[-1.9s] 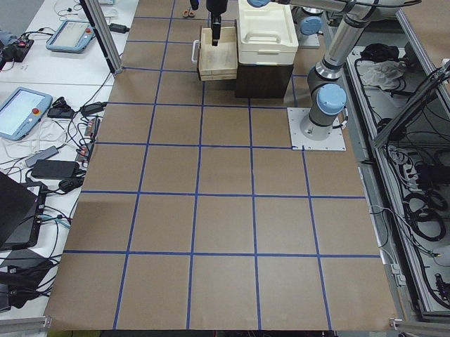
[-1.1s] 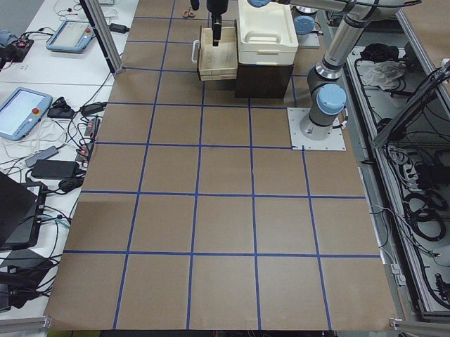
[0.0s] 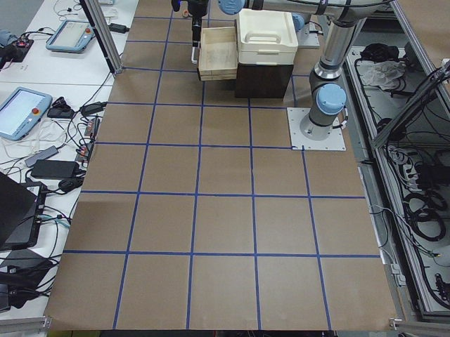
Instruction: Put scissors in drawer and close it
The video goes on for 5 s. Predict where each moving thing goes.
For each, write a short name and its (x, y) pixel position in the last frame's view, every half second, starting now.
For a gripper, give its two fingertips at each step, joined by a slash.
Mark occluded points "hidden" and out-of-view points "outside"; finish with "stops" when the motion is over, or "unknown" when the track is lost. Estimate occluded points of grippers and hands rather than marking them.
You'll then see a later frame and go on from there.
robot's left gripper: (196, 47)/(196, 33) (198, 46)/(199, 32) (206, 46)/(206, 32) stops
robot's right gripper: outside outside (199, 6)/(187, 4) (197, 7)/(186, 5) (197, 9)/(186, 7) (196, 8)/(190, 8) (195, 3)/(191, 3) outside outside (203, 0)/outside (214, 20)/(209, 20)

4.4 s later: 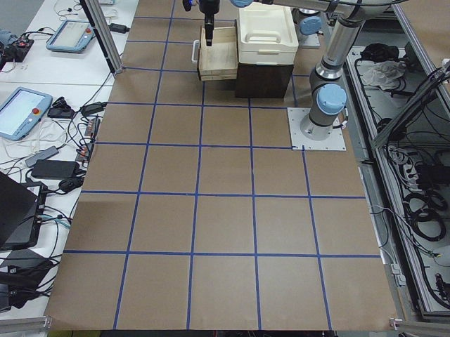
orange-handled scissors: hidden hidden hidden (220, 44) (220, 48) (219, 52) (219, 55) (217, 57) stops
robot's right gripper: outside (212, 17)/(207, 17) (221, 31)/(216, 32) (221, 41)/(216, 42) (221, 47)/(216, 47) (221, 49)/(216, 50) (225, 46)/(210, 46) (218, 25)/(202, 18) (207, 11)/(199, 1) outside outside

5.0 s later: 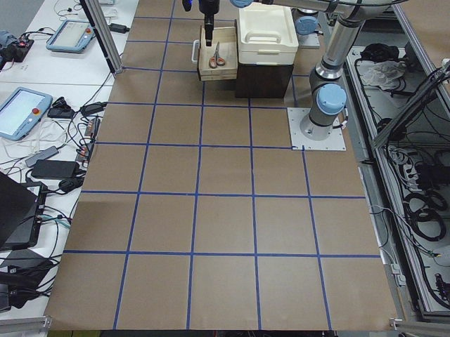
wooden drawer with white handle: (217, 53) (217, 53) (217, 53) (217, 53) (217, 53) (217, 53) (217, 53) (217, 53) (219, 53) (227, 53) (238, 52)
robot's left gripper: (209, 47)/(209, 33) (209, 47)/(209, 33) (209, 47)/(209, 33) (209, 48)/(209, 34) (197, 51)/(197, 37) (181, 56)/(182, 43) (183, 62)/(184, 49) (186, 65)/(187, 52) (191, 64)/(192, 52) (203, 62)/(204, 50) (221, 62)/(221, 50)

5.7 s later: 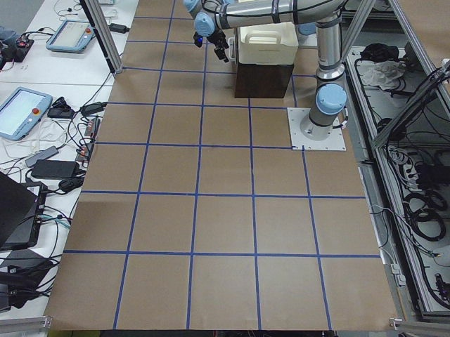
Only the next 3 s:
robot's left gripper: (226, 61)/(226, 48) (212, 41)/(213, 28) (224, 30)/(225, 18) (223, 36)/(223, 22) (216, 36)/(216, 22) stops

